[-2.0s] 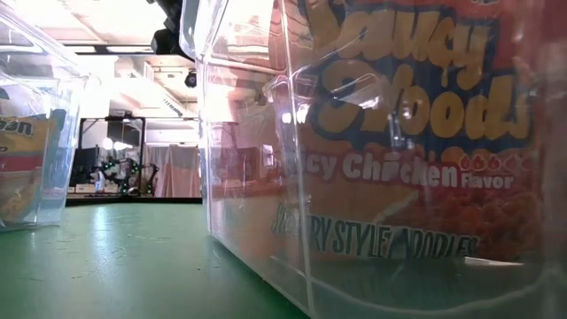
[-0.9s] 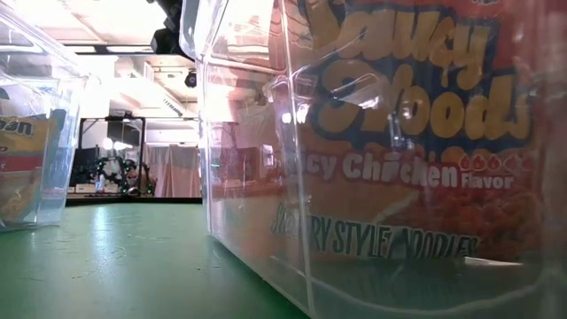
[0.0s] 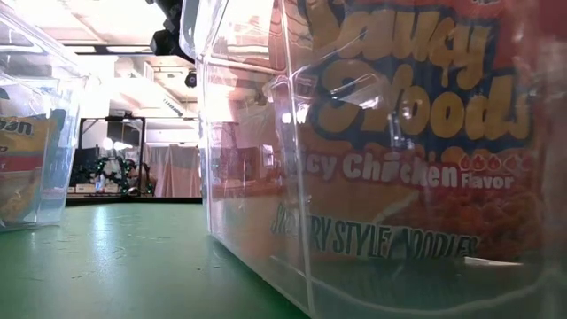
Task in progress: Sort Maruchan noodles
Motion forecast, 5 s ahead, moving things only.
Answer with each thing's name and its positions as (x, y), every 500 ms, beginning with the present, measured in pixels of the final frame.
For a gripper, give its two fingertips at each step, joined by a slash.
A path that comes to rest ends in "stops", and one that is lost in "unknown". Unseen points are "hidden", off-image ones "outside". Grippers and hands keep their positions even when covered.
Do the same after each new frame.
clear plastic bin: (390, 142) (384, 149) stops
right gripper: (212, 74)/(226, 66) (212, 74)/(226, 66) (211, 73)/(225, 65) (208, 68)/(222, 60) (201, 74)/(215, 66) (196, 81)/(211, 74) (192, 87)/(207, 81) stops

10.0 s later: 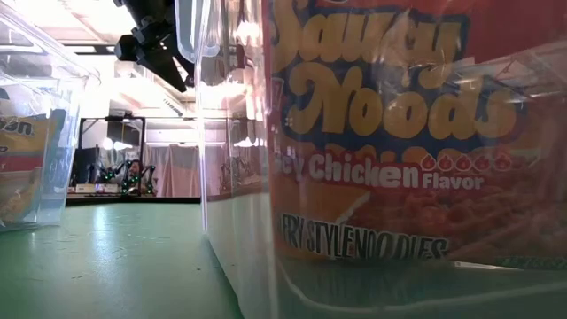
clear plastic bin: (381, 151) (381, 151) (381, 151) (381, 151) (380, 151) (378, 151) (371, 149) (349, 142) (373, 148) (377, 149) (377, 149)
red Saucy Noods packet: (416, 128) (416, 128) (416, 128) (416, 128) (414, 127) (409, 126) (400, 123) (379, 114) (407, 122) (413, 124) (413, 124)
right gripper: (183, 92)/(198, 86) (181, 92)/(197, 86) (180, 92)/(196, 85) (176, 92)/(193, 86) (172, 92)/(190, 86) (170, 91)/(187, 85) (167, 91)/(183, 85) (162, 91)/(177, 86) stops

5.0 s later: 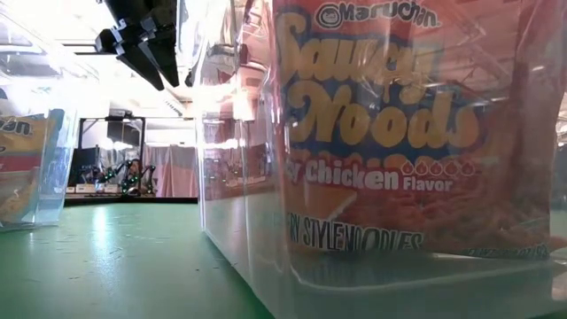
right gripper: (161, 90)/(176, 86) (161, 89)/(175, 87) (162, 89)/(176, 87) (173, 84)/(190, 81) (175, 83)/(192, 80) (211, 67)/(229, 60) (232, 27)/(248, 18) outside outside outside outside

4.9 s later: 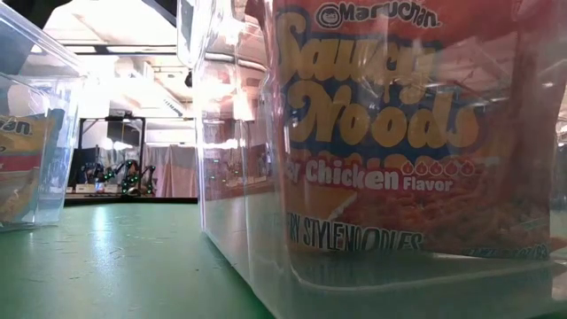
left gripper: outside outside outside outside outside (275, 69)/(281, 54) (286, 99)/(292, 84) (287, 103)/(293, 89) stops

